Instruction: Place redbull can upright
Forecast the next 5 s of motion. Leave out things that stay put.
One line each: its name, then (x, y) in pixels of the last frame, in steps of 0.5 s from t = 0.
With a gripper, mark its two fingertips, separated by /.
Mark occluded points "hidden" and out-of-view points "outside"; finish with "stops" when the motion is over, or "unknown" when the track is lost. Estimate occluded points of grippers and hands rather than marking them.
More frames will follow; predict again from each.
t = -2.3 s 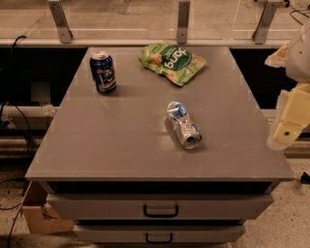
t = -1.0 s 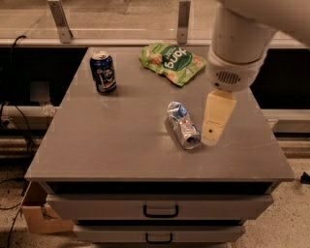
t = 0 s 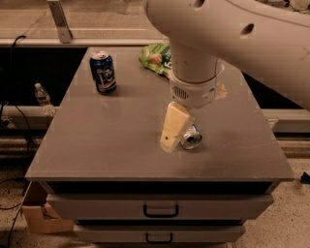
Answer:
crumpled silver and blue Red Bull can: (184, 125) (184, 125) (184, 125) (184, 125) (184, 125) (184, 125) (184, 125) (183, 122) (179, 109) (172, 95) (170, 91)
robot gripper with yellow fingers: (167, 150)/(224, 92) (159, 147)/(223, 100) (157, 148)/(224, 105) (157, 146)/(225, 107) (157, 144)/(225, 108) (162, 144)/(220, 115) (171, 142)/(210, 121) (178, 139)/(201, 123) (177, 126)/(195, 110) (176, 112)/(189, 97) (177, 108)/(186, 92)

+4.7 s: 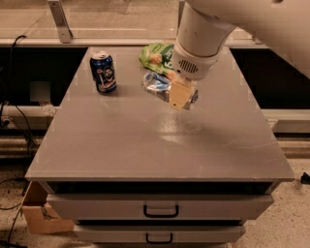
crumpled silver and blue Red Bull can: (170, 90) (170, 91) (170, 92) (169, 94) (171, 99) (173, 98) (175, 96) (185, 87) (194, 82) (198, 81) (194, 81)
robot gripper with yellow fingers: (176, 108)/(186, 92) (177, 108)/(186, 92) (179, 108)/(185, 91) (186, 107)/(183, 89) (190, 106)/(181, 87) (193, 104)/(182, 85) (195, 102)/(183, 83) (208, 89)/(188, 70) (216, 82)/(194, 64) (219, 80)/(197, 62) (214, 81)/(192, 62)

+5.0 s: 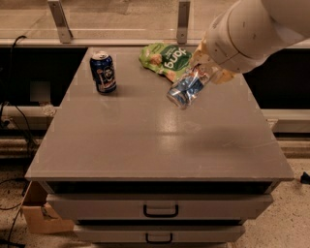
crumpled silver and blue Red Bull can: (194, 81) (195, 84) (195, 87) (195, 90) (195, 92) (194, 90) (196, 96) (192, 97) (189, 99) (185, 96) (178, 91)
robot gripper with yellow fingers: (214, 81)/(192, 62) (213, 79)/(191, 65) (208, 78)/(190, 69) (206, 79)/(188, 74) (206, 79)/(188, 75) (203, 75)/(187, 74) (203, 77)/(190, 81) (200, 79)/(186, 84) (196, 81)/(181, 87) (193, 79)/(178, 85) (189, 76)/(173, 80)

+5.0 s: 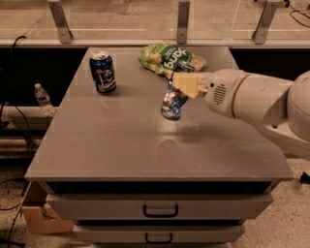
crumpled silver and blue Red Bull can: (178, 91) (177, 91) (176, 91) (175, 92) (172, 97) (169, 103) (166, 110) (164, 111) (163, 112) (160, 113) (159, 114)
robot gripper with yellow fingers: (189, 76)/(173, 80) (188, 76)/(172, 82) (188, 76)/(170, 82) (188, 76)/(167, 85) (186, 80)/(163, 91) (183, 86)/(159, 98) (179, 93)/(156, 106) (177, 94)/(155, 107) (175, 95)/(153, 108) (172, 97)/(148, 112) (179, 95)/(146, 118)

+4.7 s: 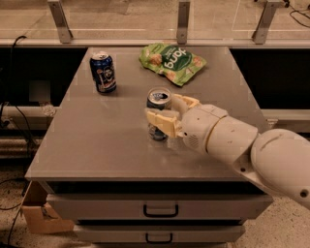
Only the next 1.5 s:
robot gripper with yellow fingers: (171, 97)/(146, 114) (183, 94)/(146, 119) (195, 91)/(146, 125) (203, 89)/(146, 129)

